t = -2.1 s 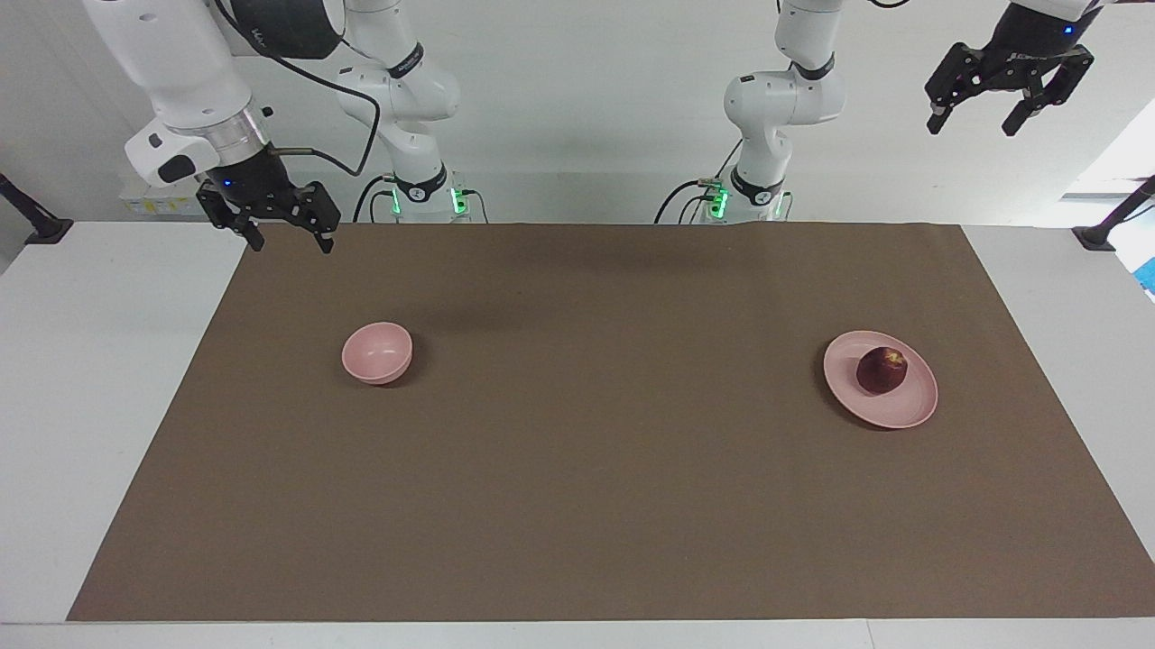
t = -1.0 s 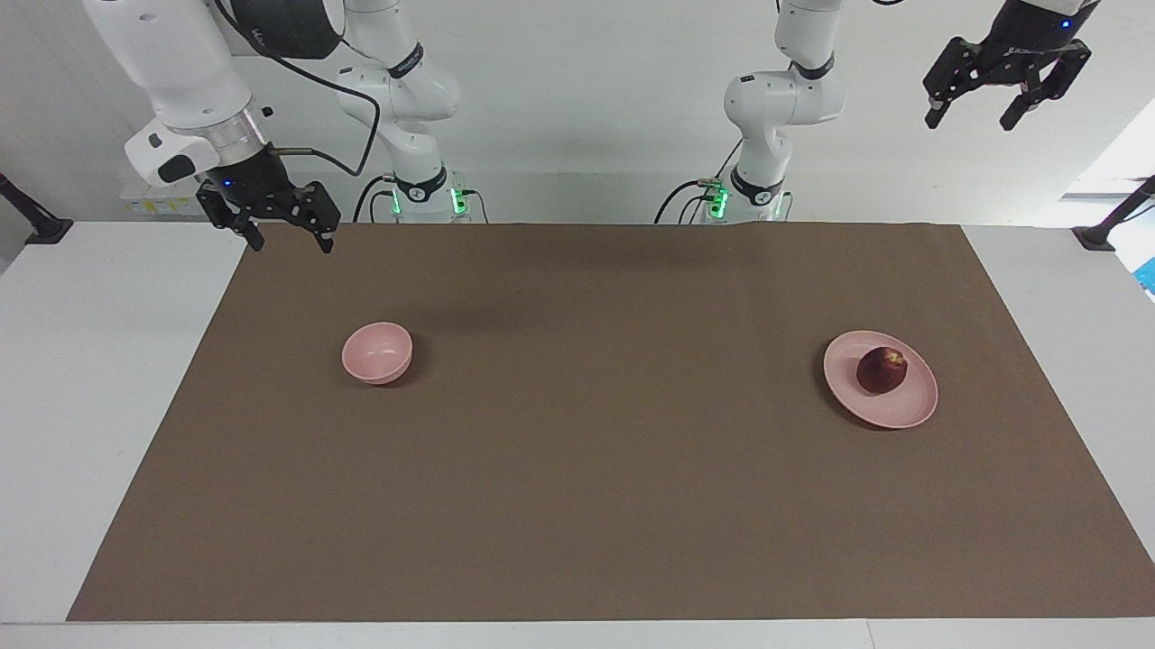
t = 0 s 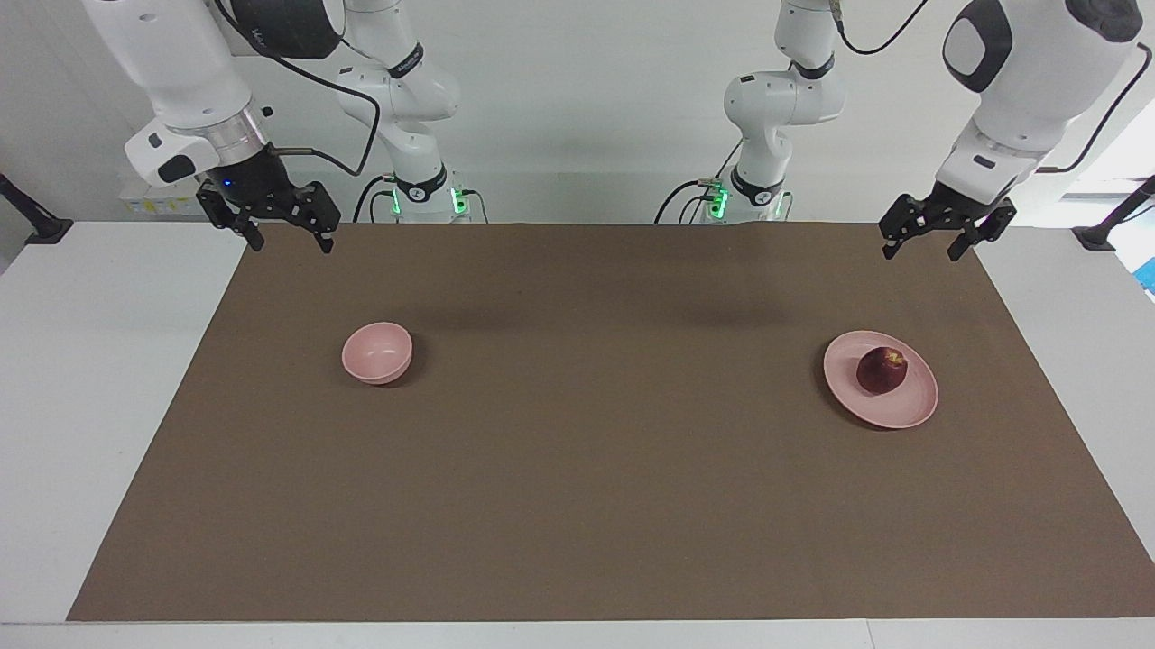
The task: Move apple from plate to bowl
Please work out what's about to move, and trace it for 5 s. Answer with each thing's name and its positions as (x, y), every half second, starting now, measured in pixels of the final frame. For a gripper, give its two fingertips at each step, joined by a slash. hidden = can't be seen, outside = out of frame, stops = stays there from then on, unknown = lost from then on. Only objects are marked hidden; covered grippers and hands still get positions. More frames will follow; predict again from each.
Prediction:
dark red apple: (881, 370) (881, 370) (881, 370) (882, 370) (883, 370) (887, 364) (859, 340) (763, 300) (666, 282) (606, 265) (583, 252)
robot's left gripper: (891, 257)/(951, 258) (879, 314)/(933, 313) (862, 360)/(913, 358) (874, 370)/(924, 366) (866, 379)/(913, 375) (871, 383)/(907, 380) (851, 342)/(887, 343) (739, 300)/(768, 310) (646, 277)/(671, 293) (591, 261)/(617, 279) (567, 245)/(594, 264)
robot's right gripper: (262, 246)/(326, 248) (262, 246)/(326, 248) (262, 246)/(326, 248) (262, 246)/(326, 248) (262, 246)/(326, 248) (263, 246)/(327, 248) (300, 249)/(360, 247) (396, 248)/(446, 234) (467, 241)/(505, 230) (510, 220)/(541, 235) (517, 229)/(533, 261)

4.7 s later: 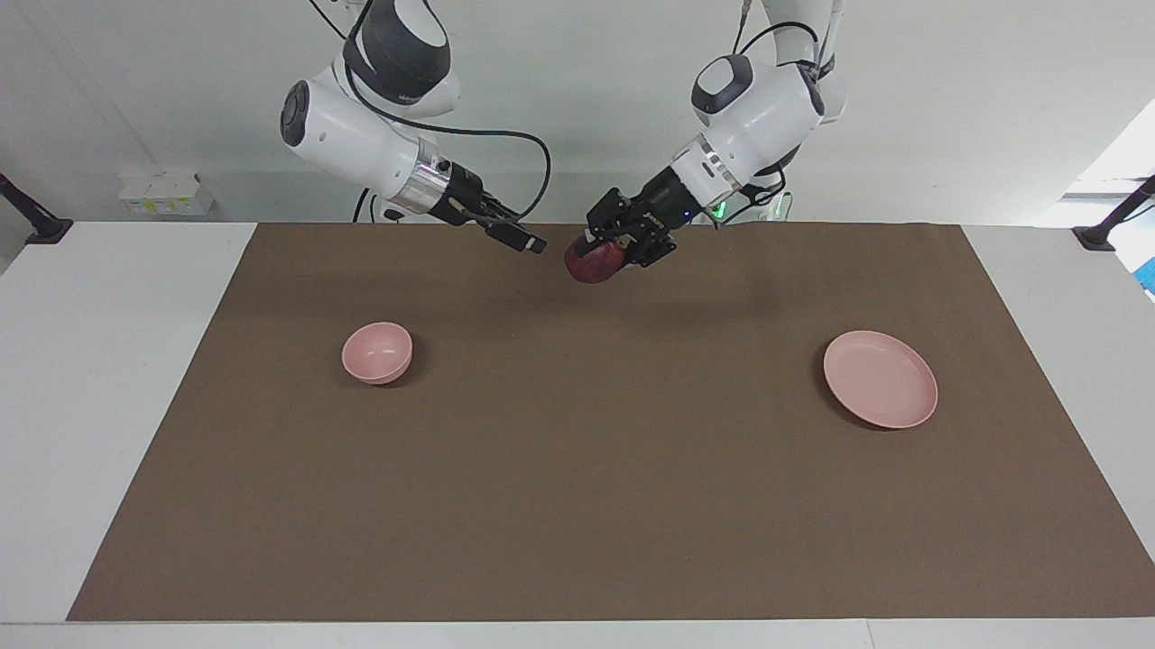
dark red apple: (592, 258) (576, 247) (577, 247) (576, 244) (574, 242) (520, 246) (453, 254) (407, 284) (376, 318) (376, 347) (376, 355)
robot's left gripper: (580, 254)/(606, 272) (561, 241)/(588, 260) (561, 242)/(589, 262) (554, 238)/(582, 257) (554, 238)/(581, 257) (549, 225)/(586, 252) (604, 253)/(645, 272) (694, 290)/(746, 299) (749, 280)/(808, 284) (844, 228)/(910, 235) (868, 207)/(939, 212)
robot's right gripper: (517, 221)/(542, 245) (526, 232)/(538, 266) (545, 230)/(557, 265) (571, 232)/(581, 262) (571, 233)/(581, 261) (524, 238)/(535, 265) (448, 248)/(468, 268) (387, 267)/(421, 280) (370, 317)/(402, 327) (364, 350)/(395, 362) (326, 337)/(372, 351)

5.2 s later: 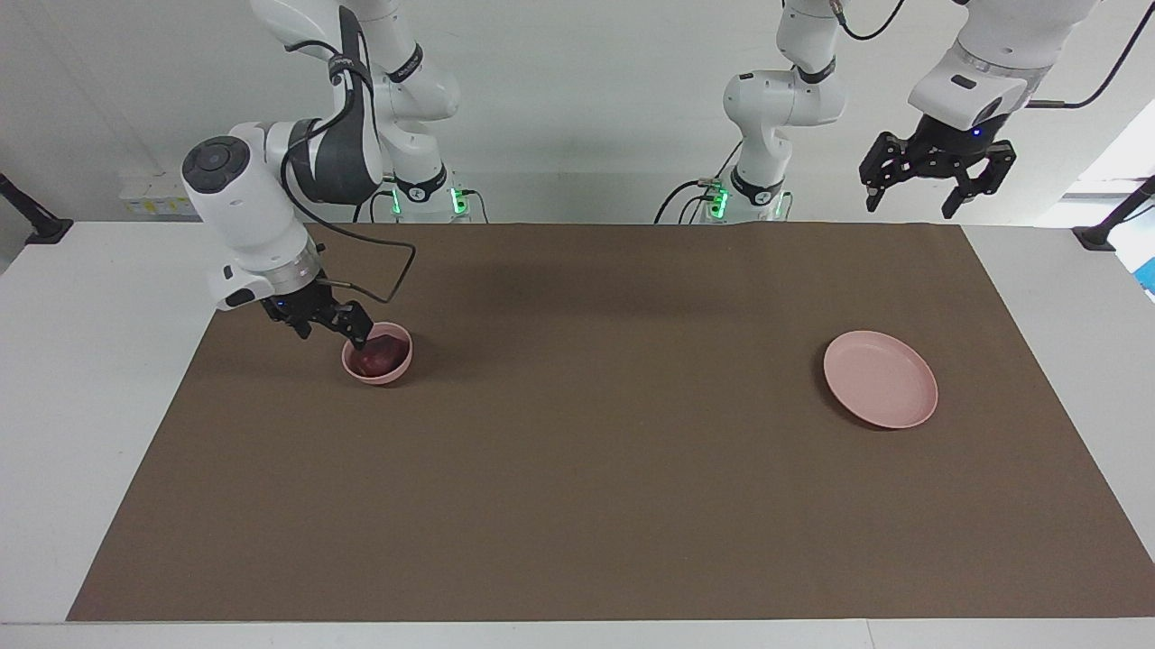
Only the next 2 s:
robot's right gripper: (308, 334)/(360, 345) (282, 306)/(344, 309) (273, 258)/(337, 260) stops

